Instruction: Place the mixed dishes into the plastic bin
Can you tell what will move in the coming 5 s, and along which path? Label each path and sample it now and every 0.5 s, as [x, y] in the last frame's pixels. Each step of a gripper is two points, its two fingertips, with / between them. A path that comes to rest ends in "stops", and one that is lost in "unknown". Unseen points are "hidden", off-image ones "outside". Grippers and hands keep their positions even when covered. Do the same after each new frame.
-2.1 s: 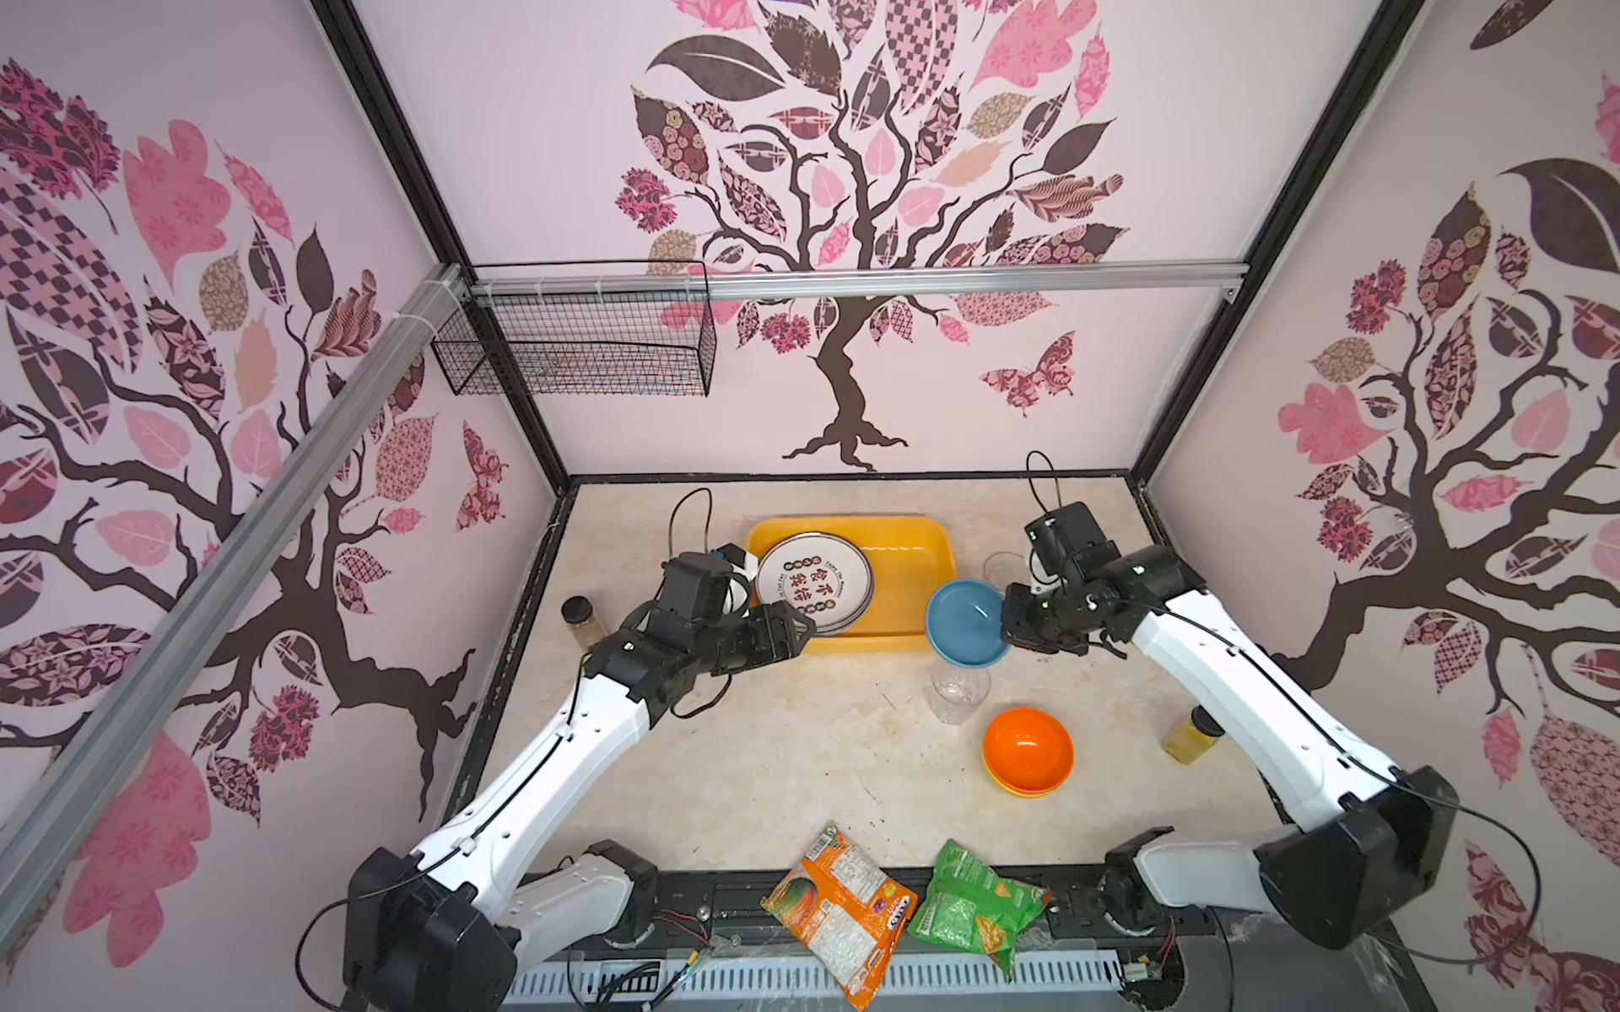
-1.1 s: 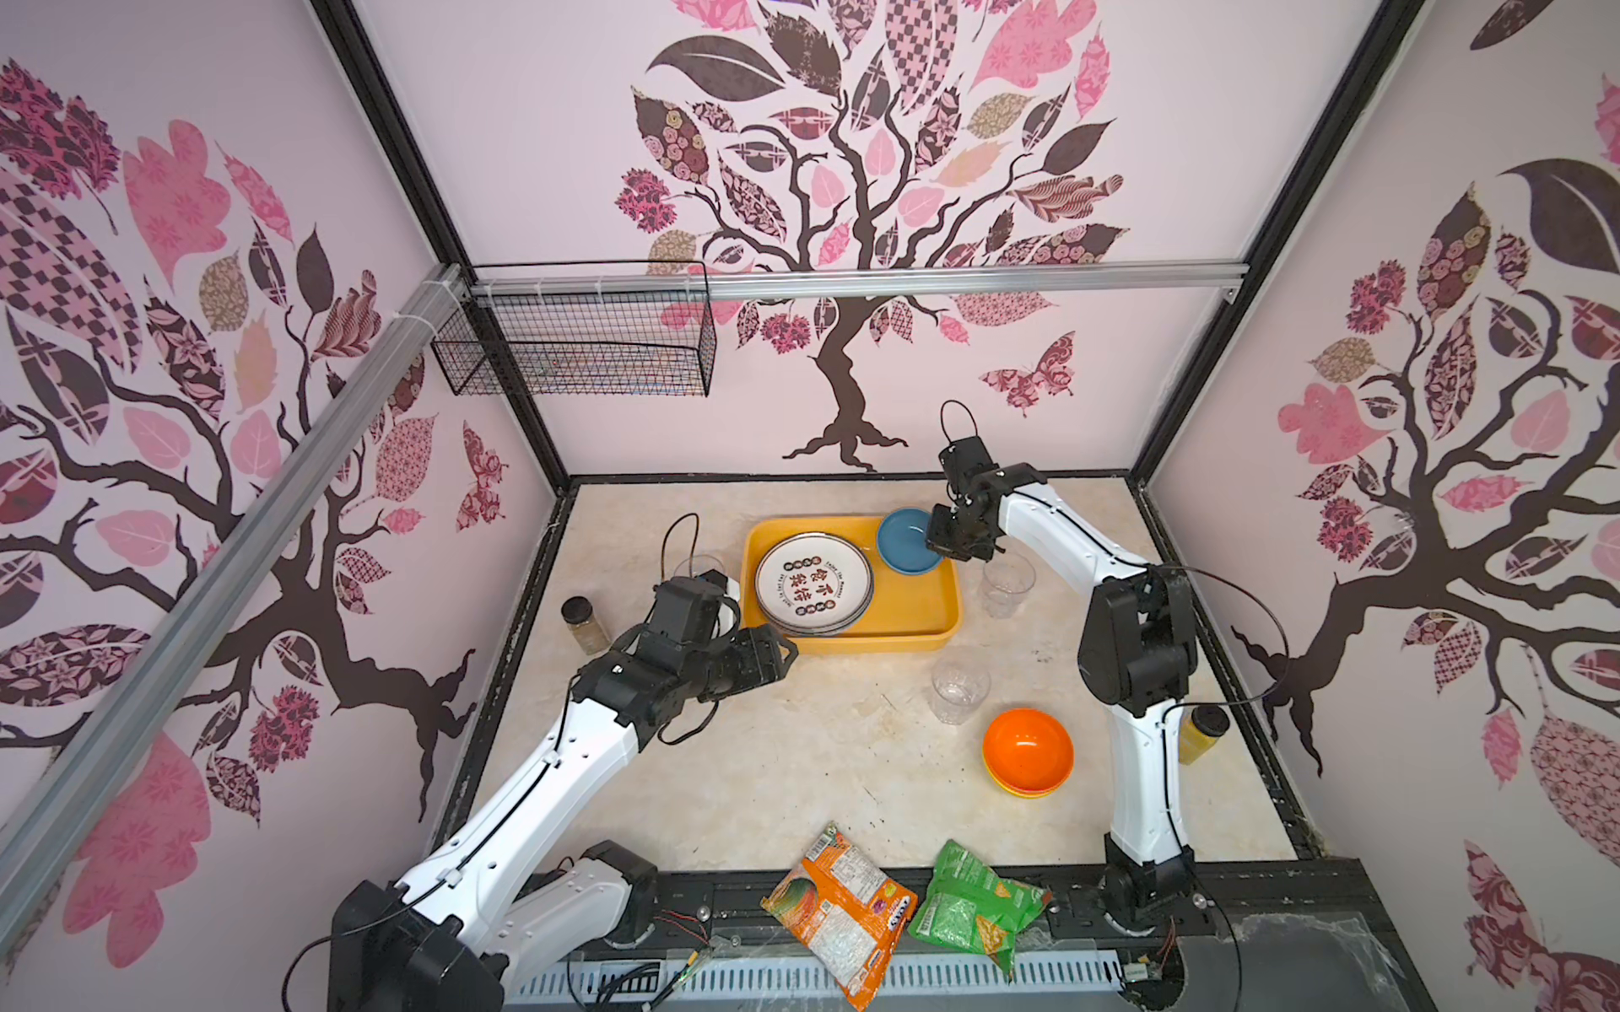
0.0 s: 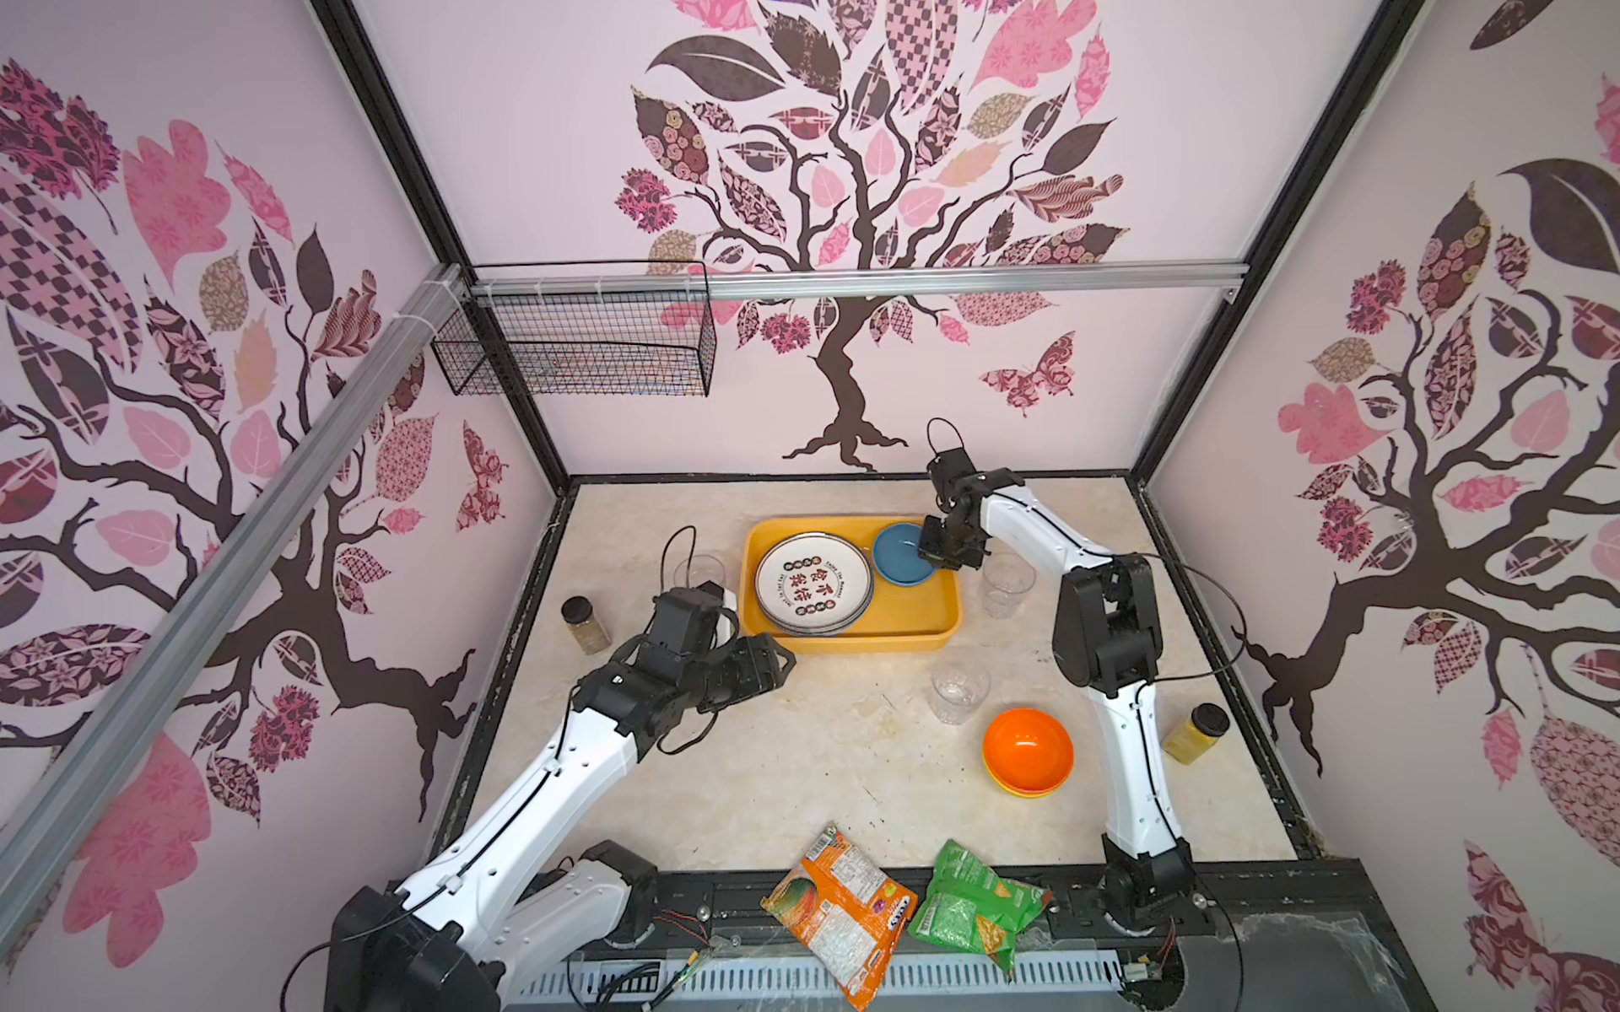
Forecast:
orange bowl: [1028, 749] [1028, 749] [1028, 749] [1028, 749] [1028, 749] [1028, 749] [1028, 749] [1028, 749] [1024, 748] [1017, 715] [996, 663]
robot's left gripper: [755, 676]/[793, 660] [758, 674]/[795, 658] [763, 674]/[800, 658] [777, 673]/[814, 659] [825, 680]/[861, 679] [854, 698]/[892, 708] [857, 697]/[895, 710] [857, 696]/[895, 708] [858, 694]/[895, 706] [853, 681]/[892, 692] [802, 650]/[844, 651]
robot's right gripper: [936, 562]/[939, 563] [927, 561]/[940, 565] [940, 539]/[958, 546] [965, 560]/[991, 569] [1013, 631]/[1043, 640] [1056, 709]/[1088, 721] [1059, 762]/[1086, 774] [1058, 773]/[1069, 778] [1063, 774]/[1067, 776] [1061, 738]/[1065, 740] [1037, 678]/[1040, 679]

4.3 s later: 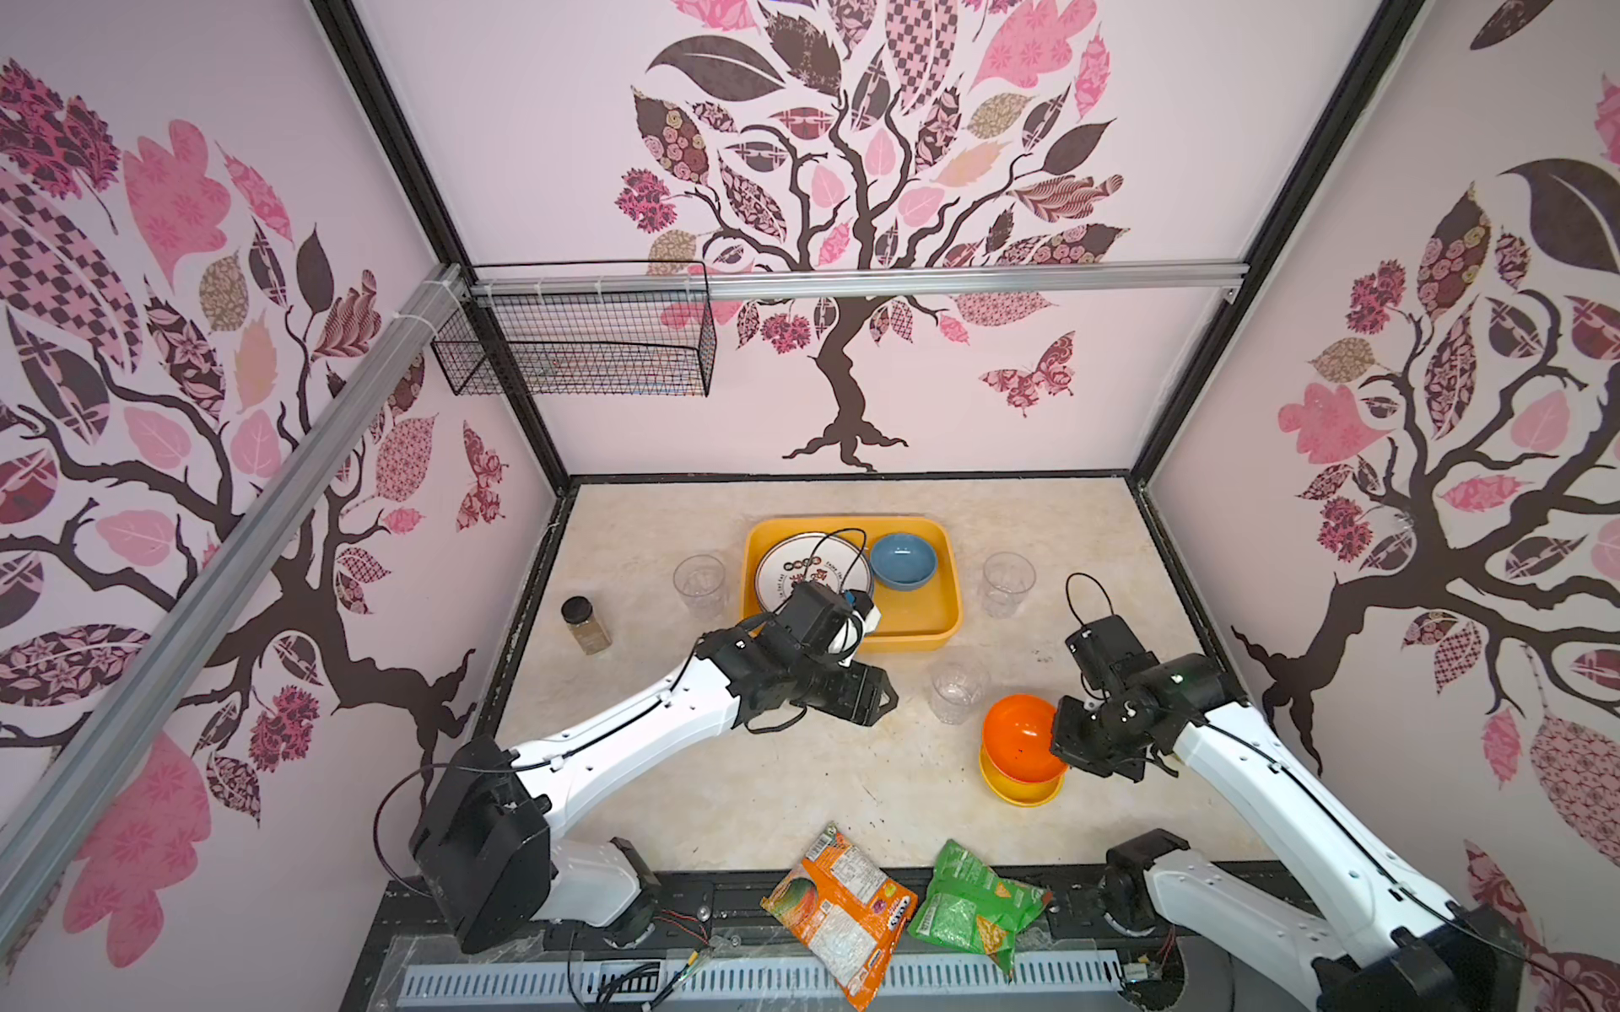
orange bowl: [1025, 736] [1005, 684] [977, 631] [939, 575] [916, 548] [902, 541] stops
robot's left gripper: [857, 690]/[895, 702] [827, 659]/[867, 664] [776, 642]/[820, 638] [748, 642]/[787, 627] [749, 643]/[787, 626] [748, 652]/[785, 634] [747, 658]/[784, 639] [746, 661]/[783, 642] [746, 661]/[782, 642] [748, 663]/[783, 644] [769, 671]/[802, 654]
robot's right gripper: [1063, 757]/[1067, 759] [1051, 703]/[1055, 704] [1011, 648]/[1014, 649] [972, 593]/[975, 594] [942, 551]/[945, 552] [932, 555]/[934, 555] [929, 558]/[932, 559] [929, 563]/[931, 564] [927, 558]/[936, 561] [931, 554]/[941, 558] [947, 548]/[966, 554]

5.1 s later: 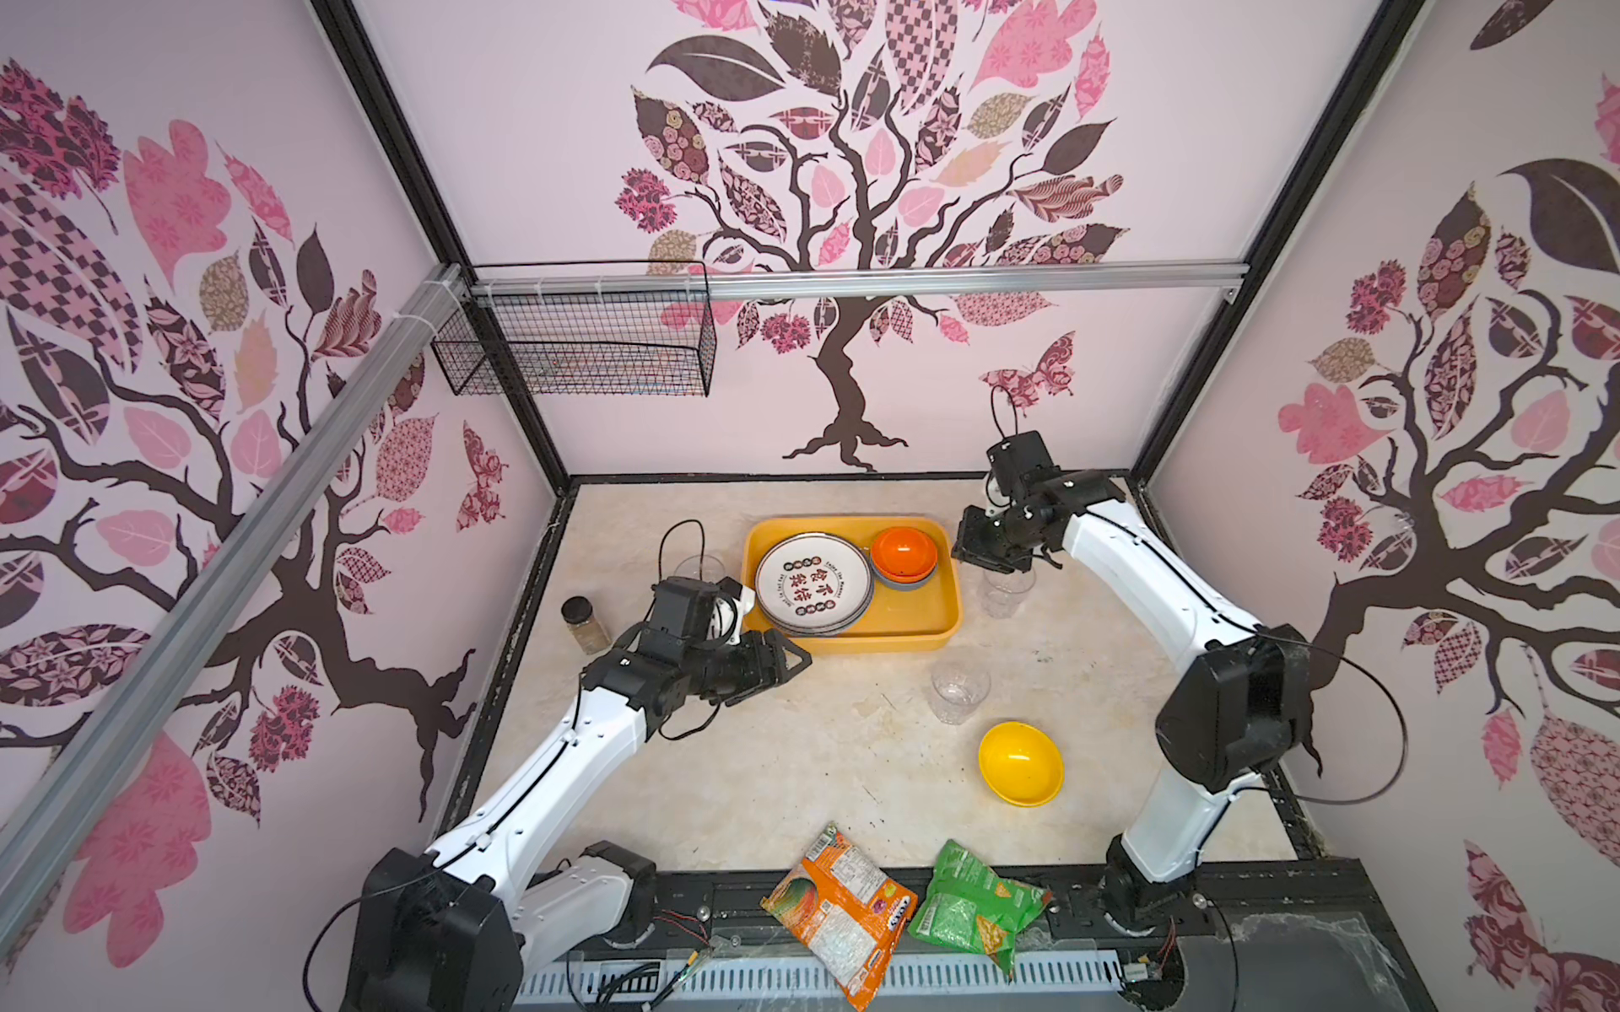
yellow bowl: [1020, 762] [1020, 762] [1020, 762] [1020, 762] [1020, 762] [1020, 762] [1021, 753] [1022, 728] [1008, 683] [978, 624] [948, 573]
robot's left gripper: [777, 675]/[810, 660] [813, 676]/[847, 668] [844, 685]/[881, 686] [855, 689]/[893, 695] [854, 687]/[892, 694] [855, 684]/[893, 691] [855, 684]/[893, 690] [846, 682]/[885, 686] [801, 655]/[841, 651] [765, 653]/[805, 642] [748, 652]/[787, 637]
robot's right gripper: [952, 553]/[971, 559] [983, 600]/[1009, 607] [1011, 631]/[1043, 641] [1040, 704]/[1072, 719] [1041, 770]/[1070, 786] [1037, 782]/[1057, 795] [1048, 786]/[1052, 789] [1055, 756]/[1059, 758] [1044, 706]/[1048, 708] [1009, 646]/[1012, 648] [975, 592]/[979, 594]

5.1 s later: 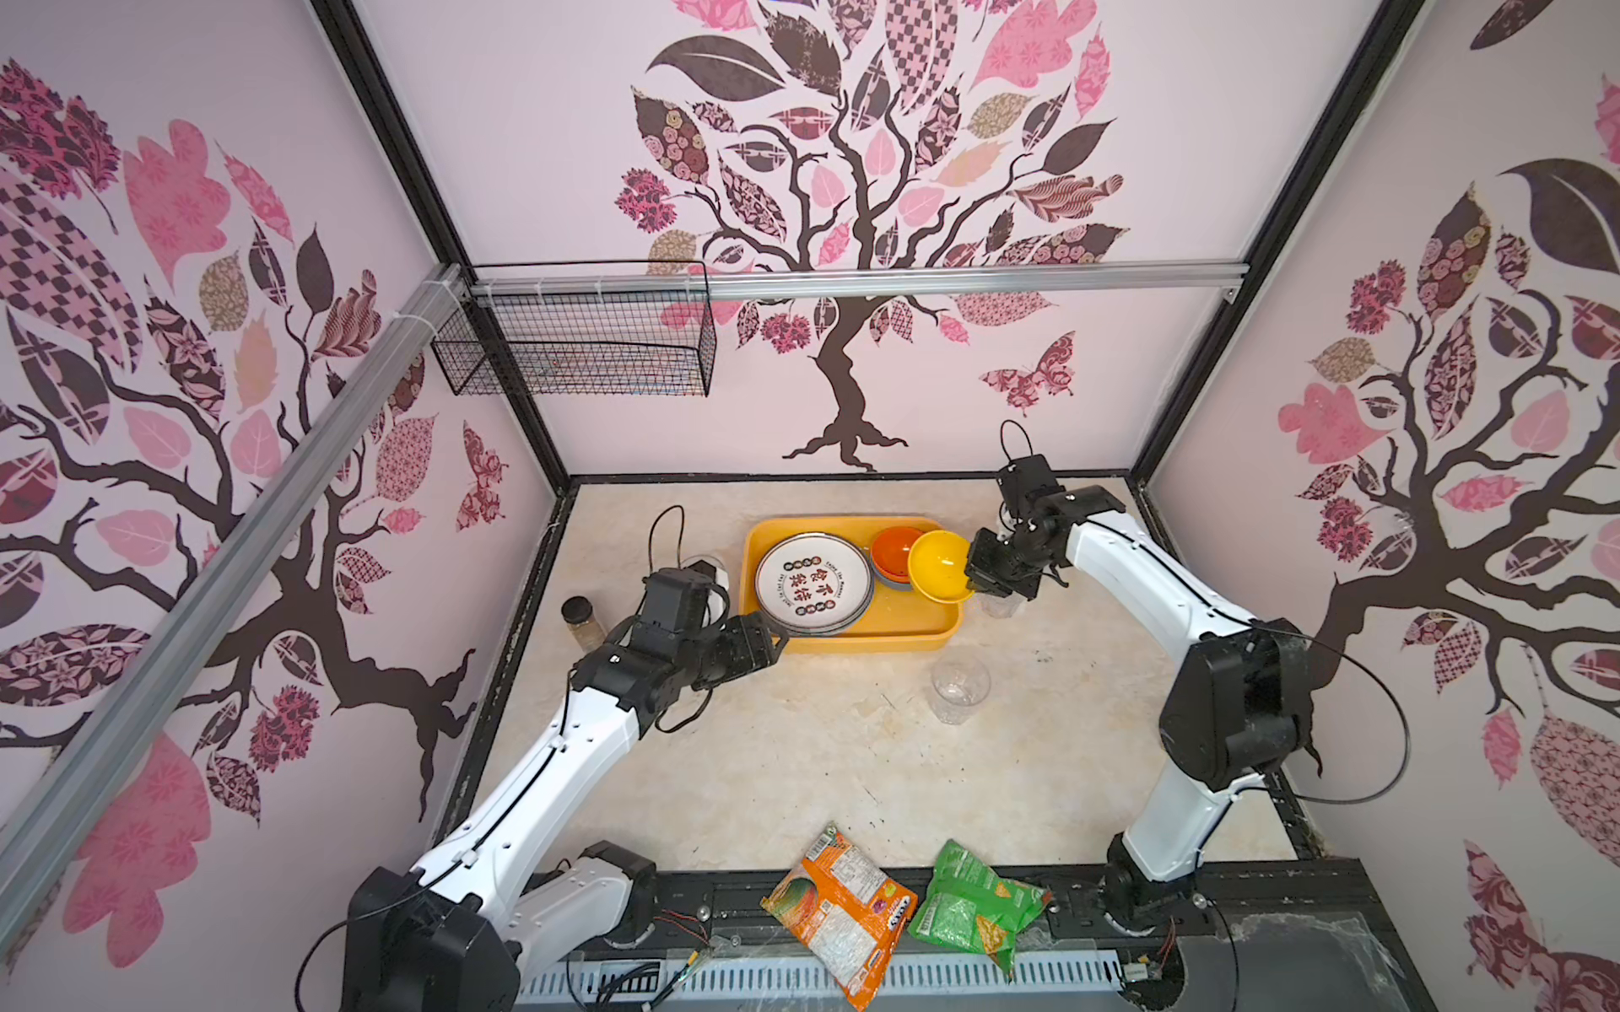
yellow bowl: [942, 564] [919, 531] [908, 530] [904, 537] stops
robot's left gripper: [747, 653]/[786, 637] [747, 655]/[785, 638] [747, 659]/[784, 641] [747, 662]/[784, 643] [747, 663]/[783, 645] [747, 664]/[783, 645] [747, 665]/[782, 646] [757, 667]/[792, 649] [795, 654]/[829, 641] [815, 658]/[849, 647] [817, 655]/[852, 644]
robot's right gripper: [970, 584]/[973, 586] [946, 548]/[949, 550] [934, 549]/[937, 551] [929, 558]/[932, 559] [925, 557]/[927, 558] [926, 558]/[931, 561] [925, 549]/[936, 553] [943, 544]/[958, 550] [981, 563]/[1004, 572] [1035, 557]/[1058, 570] [1024, 571]/[1044, 584]

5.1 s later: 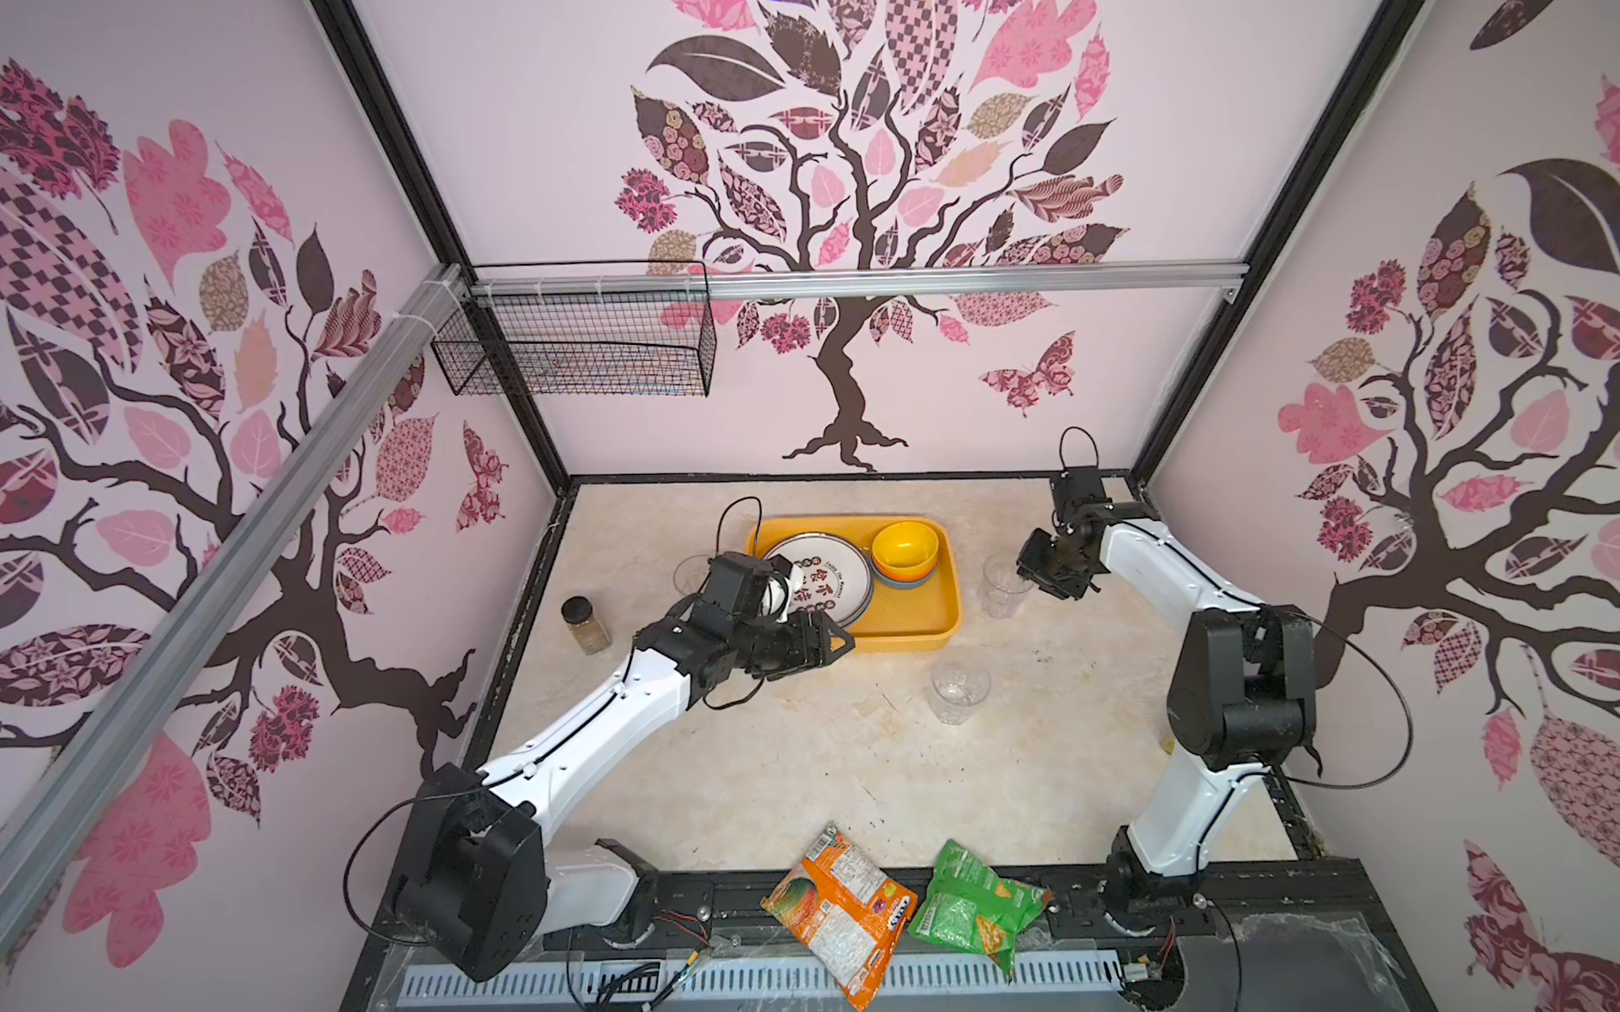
clear plastic cup: [1005, 584] [1005, 579] [1005, 573] [1005, 567] [972, 560] [936, 577] [922, 595] [917, 605] stops
robot's left gripper: [818, 654]/[852, 643] [814, 654]/[849, 644] [810, 664]/[845, 653] [803, 659]/[837, 648] [779, 657]/[814, 643] [769, 659]/[804, 643] [768, 662]/[803, 647] [768, 662]/[803, 647] [767, 663]/[801, 647] [765, 666]/[799, 650] [747, 671]/[783, 653]
robot's right gripper: [1023, 574]/[1041, 585] [1020, 587]/[1028, 591] [1023, 592]/[1025, 593] [1034, 567]/[1037, 569] [997, 551]/[1000, 552] [963, 576]/[966, 577] [950, 591]/[953, 592] [943, 600]/[946, 601] [940, 611]/[944, 611] [930, 605]/[940, 606] [931, 589]/[945, 591]

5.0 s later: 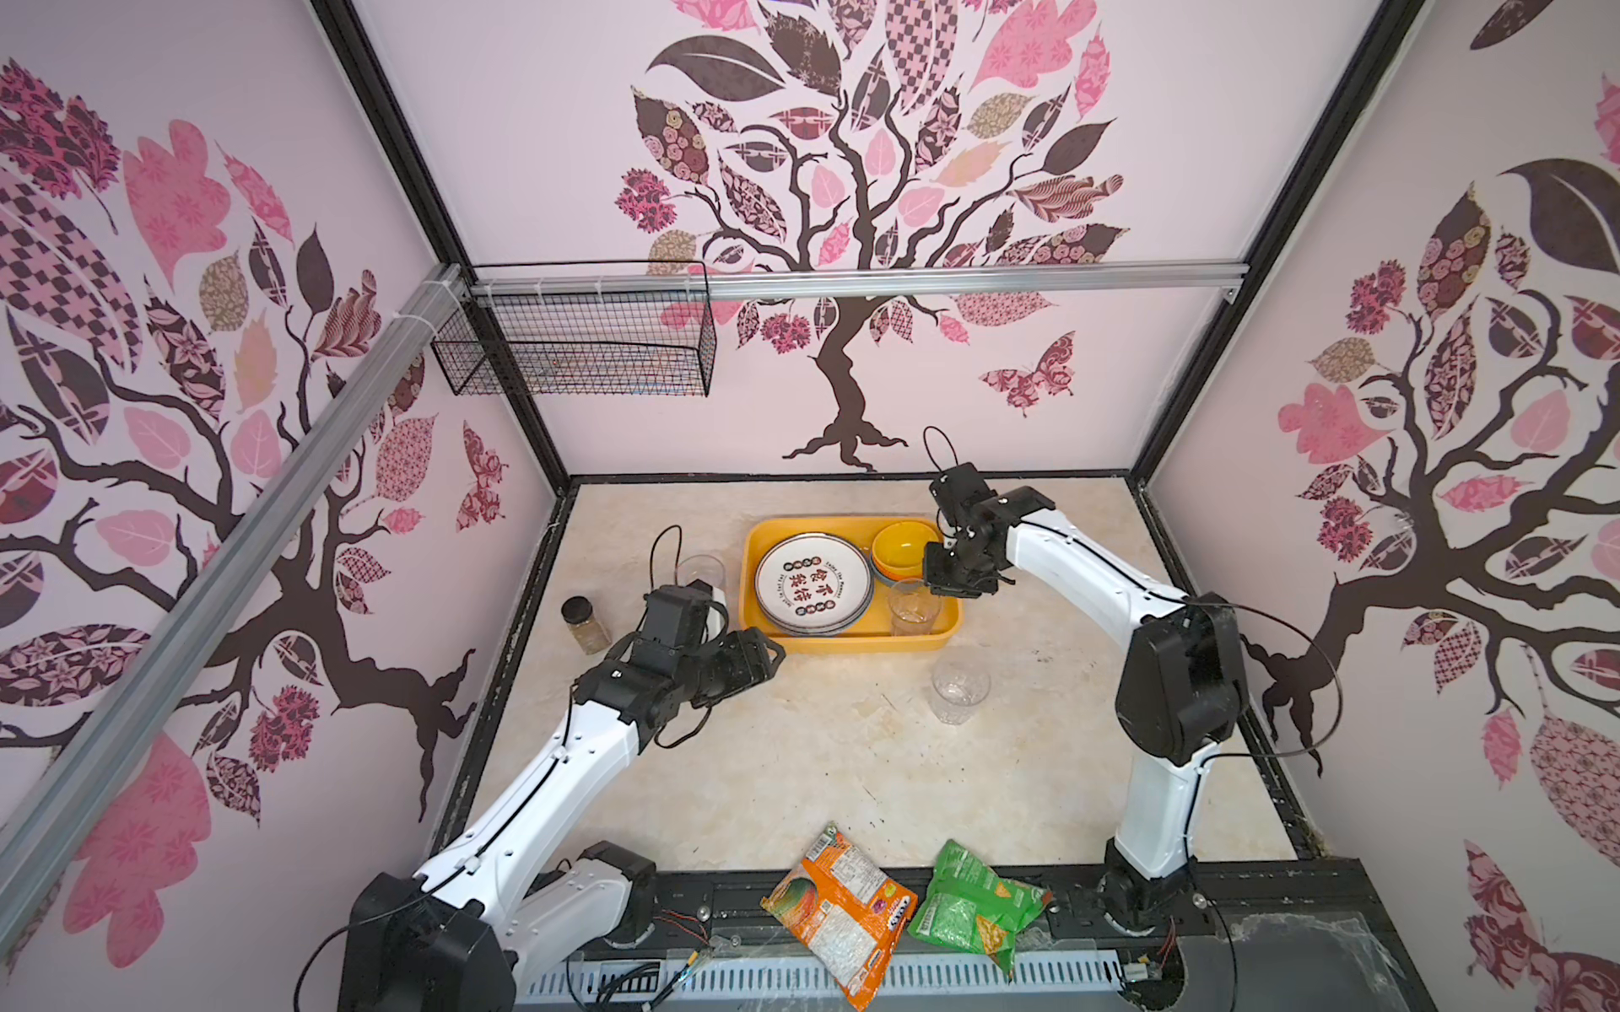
clear plastic cup: [704, 584] [704, 584] [704, 584] [704, 584] [704, 584] [709, 576] [716, 564] [760, 581] [832, 624] [843, 635] [843, 635]
robot's left gripper: [747, 671]/[783, 653] [690, 641]/[724, 615] [664, 619]/[695, 592] [663, 604]/[689, 580] [677, 598]/[692, 583] [683, 592]/[685, 590] [679, 576]/[682, 574] [728, 586]/[730, 584] [799, 624]/[802, 623] stops
robot's right gripper: [931, 589]/[945, 591] [917, 593]/[936, 597] [844, 626]/[861, 622] [838, 640]/[854, 634] [840, 645]/[856, 638] [842, 644]/[859, 638] [853, 626]/[874, 621] [855, 584]/[884, 579] [849, 594]/[879, 590] [839, 603]/[868, 598] [838, 605]/[861, 600]

